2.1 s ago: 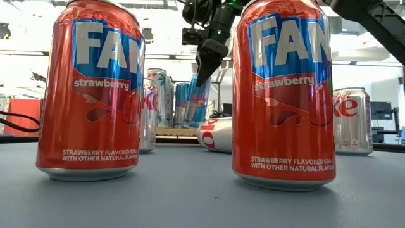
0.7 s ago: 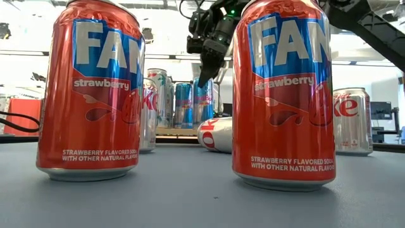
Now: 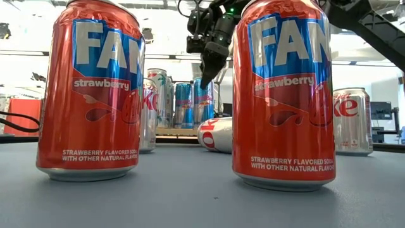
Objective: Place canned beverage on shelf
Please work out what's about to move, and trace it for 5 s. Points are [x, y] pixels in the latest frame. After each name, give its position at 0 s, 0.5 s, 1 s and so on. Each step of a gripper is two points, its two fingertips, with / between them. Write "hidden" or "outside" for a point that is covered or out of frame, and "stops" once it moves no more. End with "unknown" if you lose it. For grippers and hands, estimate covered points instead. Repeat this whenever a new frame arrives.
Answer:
blue Red Bull can: [203, 103] [203, 103] [203, 103] [203, 103] [200, 103] [194, 102] [192, 102] [190, 102] [188, 102] [185, 102] [185, 102]
robot's right gripper: [202, 88]/[200, 91] [211, 57]/[210, 62] [238, 37]/[239, 38] [228, 87]/[228, 87] [214, 106]/[214, 106] [208, 112]/[208, 112] [209, 108]/[209, 108] [201, 103]/[201, 103] [200, 102]/[200, 102] [195, 95]/[195, 95] [195, 96]/[195, 96]

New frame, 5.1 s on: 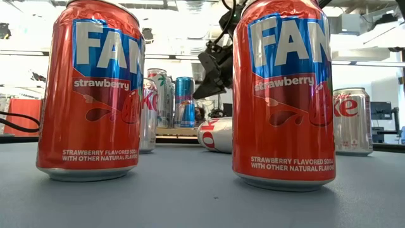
robot's left gripper: outside outside outside outside outside outside outside [143, 44]/[123, 27] [133, 67]/[116, 53] [124, 81]/[111, 69] [129, 93]/[118, 84]
robot's right gripper: [195, 96]/[195, 96] [193, 92]/[193, 92] [195, 96]/[195, 96] [187, 106]/[187, 106] [203, 91]/[203, 91] outside/[265, 1] outside/[285, 2] [272, 21]/[274, 28] [235, 44]/[239, 46] [156, 41]/[163, 50] [144, 67]/[153, 76]

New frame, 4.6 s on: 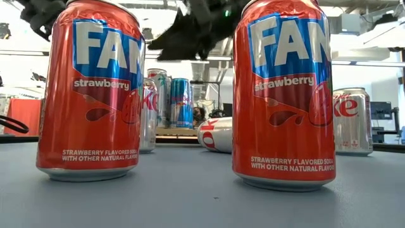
silver Diet Coke can: [139, 115] [139, 115] [139, 115] [139, 115] [139, 115] [144, 113] [172, 99] [199, 85] [215, 82] [213, 94] [215, 109]
robot's left gripper: [126, 86]/[113, 74] [131, 92]/[120, 83] [131, 92]/[120, 83] [130, 94]/[119, 85] [132, 92]/[121, 83] [131, 92]/[121, 83] [132, 91]/[122, 80] [132, 88]/[123, 77] stops
robot's right gripper: [150, 51]/[158, 61] [141, 64]/[151, 74] [140, 70]/[153, 80] [124, 91]/[140, 97] [127, 92]/[140, 99] [127, 92]/[139, 99] [149, 64]/[157, 73] [202, 49]/[206, 57] [207, 67]/[210, 72] [207, 81]/[210, 85] [209, 94]/[211, 98]

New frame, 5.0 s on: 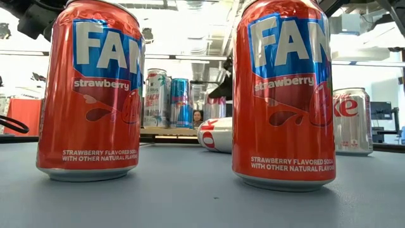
robot's right gripper: [209, 94]/[211, 98] [209, 93]/[211, 97] [206, 100]/[214, 103] [203, 99]/[214, 102] [203, 101]/[212, 101] [209, 99]/[213, 102] [207, 94]/[210, 96] [208, 91]/[211, 94] [209, 87]/[211, 92] [208, 93]/[209, 97] [209, 92]/[211, 98]

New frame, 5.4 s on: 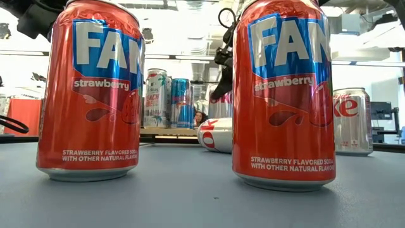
silver Diet Coke can: [225, 135] [225, 135] [225, 135] [225, 135] [225, 135] [225, 135] [210, 135] [195, 134] [180, 134] [178, 134] [185, 134]
robot's right gripper: [212, 97]/[214, 101] [215, 69]/[216, 76] [232, 74]/[228, 74] [233, 80]/[228, 81] [227, 88]/[219, 87] [228, 95]/[220, 91] [229, 75]/[224, 81] [268, 67]/[268, 76] [272, 124]/[270, 123] [291, 142]/[285, 139] [288, 104]/[267, 97]

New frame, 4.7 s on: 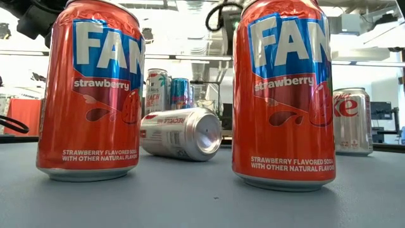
silver Diet Coke can: hidden hidden hidden hidden hidden [242, 121] [237, 121] [234, 121] stops
silver Diet Coke can: [180, 134] [188, 134] [194, 134] stops
red strawberry Fanta can: [283, 91] [283, 91] [283, 91] [283, 91] [285, 86] [299, 79] [337, 106] [365, 125] [381, 128] [392, 131] [399, 133]
robot's left gripper: [133, 90]/[124, 82] [133, 90]/[125, 82] [133, 91]/[124, 83] [133, 91]/[124, 83] [133, 91]/[124, 83] [130, 94]/[121, 86] [130, 93]/[122, 85] [135, 89]/[127, 79] [139, 60]/[121, 43] [135, 30]/[109, 8] [135, 36]/[114, 16]
robot's right gripper: [292, 126]/[282, 120] [268, 97]/[247, 90] [263, 110]/[242, 105] [277, 119]/[247, 108] [261, 109]/[231, 94] [260, 110]/[230, 88] [255, 90]/[237, 70] [254, 36]/[249, 25] outside outside outside

